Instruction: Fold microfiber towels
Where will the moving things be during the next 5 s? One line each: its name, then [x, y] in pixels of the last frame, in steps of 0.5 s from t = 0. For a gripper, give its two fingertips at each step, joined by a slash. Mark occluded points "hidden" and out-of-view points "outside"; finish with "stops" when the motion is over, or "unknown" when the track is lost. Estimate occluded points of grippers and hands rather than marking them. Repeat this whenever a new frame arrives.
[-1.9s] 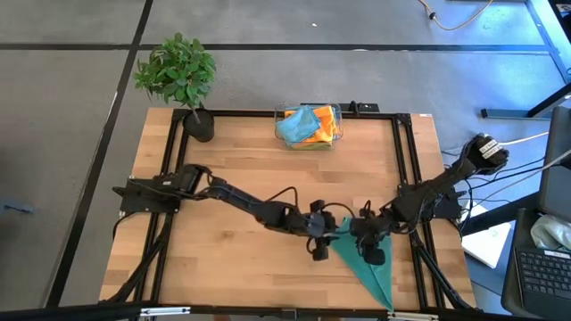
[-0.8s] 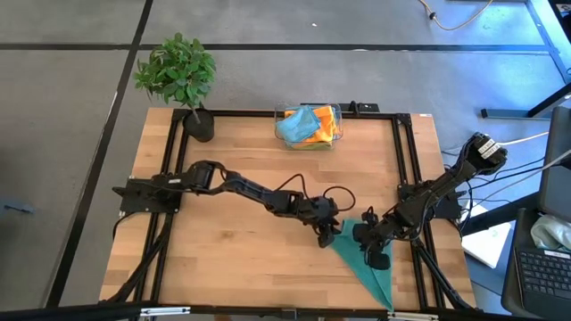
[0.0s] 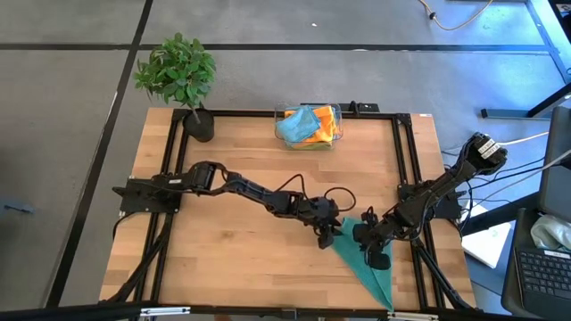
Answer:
teal microfiber towel: [364, 256] [364, 256] [364, 256] [360, 254] [337, 256] [315, 256] [315, 256] [314, 251] [315, 250] [316, 249] [317, 243]
robot's left gripper: [340, 227]/[341, 235] [343, 226]/[344, 233] [341, 225]/[343, 230] [329, 232]/[329, 233] [296, 254]/[296, 254] [277, 252]/[277, 252] [282, 255]/[282, 255] [282, 258]/[282, 258] [280, 257]/[280, 257] [275, 258]/[275, 258] [270, 259]/[270, 259]
robot's right gripper: [362, 251]/[361, 248] [361, 251]/[361, 248] [361, 251]/[360, 248] [361, 251]/[360, 248] [351, 258]/[350, 255] [327, 268]/[324, 260] [299, 258]/[297, 242] [302, 244]/[301, 233] [306, 240]/[306, 238] [319, 220]/[319, 217] [335, 200]/[336, 197]

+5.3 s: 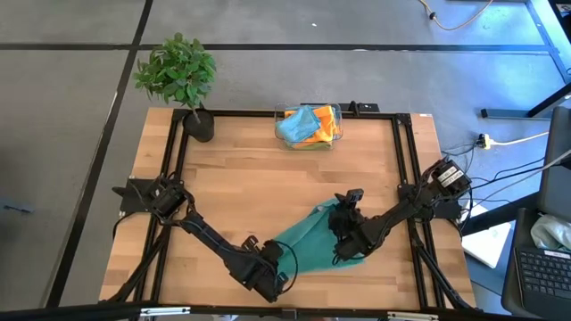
teal microfiber towel: [317, 241] [307, 236] [285, 237] [285, 237] [285, 237] [286, 237] [286, 236] [285, 235] [284, 239] [285, 248] [287, 257]
robot's left gripper: [273, 257]/[273, 257] [259, 244]/[259, 244] [242, 240]/[242, 240] [258, 237]/[258, 237] [261, 235]/[261, 235] [272, 216]/[273, 218] [273, 218]/[276, 225] [262, 228]/[264, 235] [297, 247]/[299, 255] [292, 265]/[294, 273] [301, 271]/[303, 279]
robot's right gripper: [334, 200]/[336, 194] [339, 204]/[342, 195] [338, 217]/[339, 210] [330, 259]/[327, 253] [327, 273]/[323, 267] [325, 276]/[319, 268] [320, 276]/[313, 264] [319, 269]/[317, 266] [314, 269]/[314, 269] [311, 293]/[310, 293] [312, 272]/[308, 263]

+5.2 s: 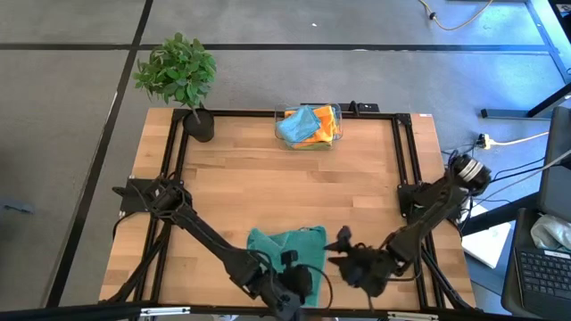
teal microfiber towel: [287, 260] [287, 260] [285, 259] [279, 255] [276, 245] [277, 240] [279, 243] stops
robot's left gripper: [312, 283]/[313, 292] [309, 273]/[310, 281] [293, 274]/[295, 281] [283, 264]/[285, 271] [264, 247]/[267, 253] [249, 246]/[251, 252] [264, 271]/[264, 277] [257, 291]/[255, 298] [260, 283]/[256, 292] [261, 280]/[256, 288] [258, 287]/[258, 287]
robot's right gripper: [326, 259]/[322, 249] [338, 243]/[336, 234] [321, 240]/[318, 232] [313, 243]/[311, 236] [313, 244]/[311, 238] [318, 262]/[314, 256] [313, 268]/[309, 262] [314, 267]/[310, 261] [314, 267]/[310, 261] [316, 269]/[312, 263] [317, 271]/[313, 265]

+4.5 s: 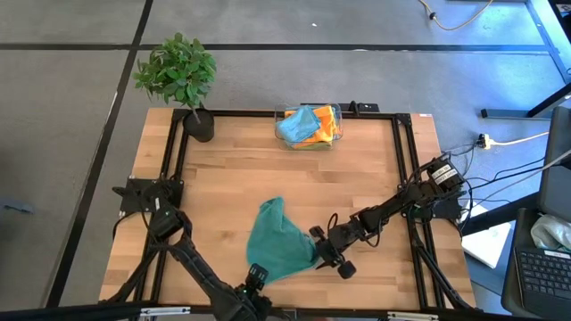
teal microfiber towel: [278, 243] [278, 245] [279, 245] [279, 245] [279, 245] [280, 245] [288, 244] [302, 244] [323, 234] [340, 225] [344, 224]
robot's left gripper: [261, 280]/[256, 288] [258, 287]/[258, 287] [263, 285]/[263, 285] [260, 281]/[260, 281] [260, 289]/[260, 289] [259, 286]/[259, 286] [252, 274]/[252, 274] [269, 272]/[269, 272] [265, 273]/[265, 273] [275, 250]/[275, 250] [311, 223]/[313, 227]
robot's right gripper: [316, 269]/[312, 263] [317, 271]/[313, 265] [317, 271]/[312, 265] [322, 262]/[316, 255] [323, 254]/[316, 247] [325, 251]/[321, 247] [319, 240]/[319, 240] [324, 210]/[324, 210] [349, 199]/[349, 199] [345, 212]/[345, 211] [341, 218]/[341, 217]

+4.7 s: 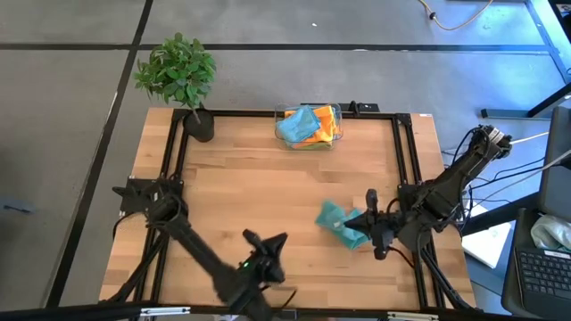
teal microfiber towel: [344, 224] [344, 224] [343, 224] [343, 225] [342, 225] [342, 225] [340, 225] [336, 226] [311, 224] [310, 230] [315, 227]
robot's left gripper: [286, 234]/[286, 235] [332, 224]/[334, 231] [332, 222]/[335, 232] [323, 217]/[327, 226] [313, 214]/[318, 222] [310, 211]/[314, 219] [310, 211]/[314, 219] [307, 212]/[307, 212] [287, 219]/[287, 219] [283, 235]/[283, 235] [277, 239]/[277, 239]
robot's right gripper: [345, 224]/[344, 224] [342, 218]/[342, 218] [344, 220]/[344, 220] [344, 220]/[344, 219] [344, 218]/[344, 218] [344, 218]/[344, 218] [344, 218]/[344, 218] [344, 217]/[344, 216] [348, 202]/[348, 202] [356, 193]/[356, 192] [350, 188]/[350, 188]

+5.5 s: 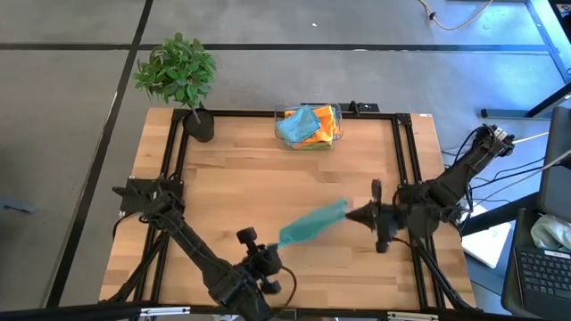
teal microfiber towel: [312, 224] [317, 226] [323, 225] [315, 230] [308, 214] [302, 205] [282, 173] [287, 212] [304, 240] [303, 237] [302, 233]
robot's left gripper: [277, 245]/[277, 245] [277, 233]/[277, 233] [283, 227]/[283, 227] [285, 215]/[285, 215] [277, 236]/[277, 236] [281, 214]/[281, 214] [251, 171]/[251, 171] [270, 250]/[270, 250] [272, 276]/[272, 276] [261, 249]/[261, 249] [262, 245]/[262, 245]
robot's right gripper: [345, 214]/[345, 213] [350, 190]/[350, 189] [355, 176]/[355, 176] [348, 179]/[348, 179] [355, 186]/[355, 186] [334, 168]/[334, 168] [326, 144]/[326, 144] [342, 208]/[342, 208] [351, 232]/[351, 231] [339, 205]/[338, 204] [331, 201]/[331, 201]

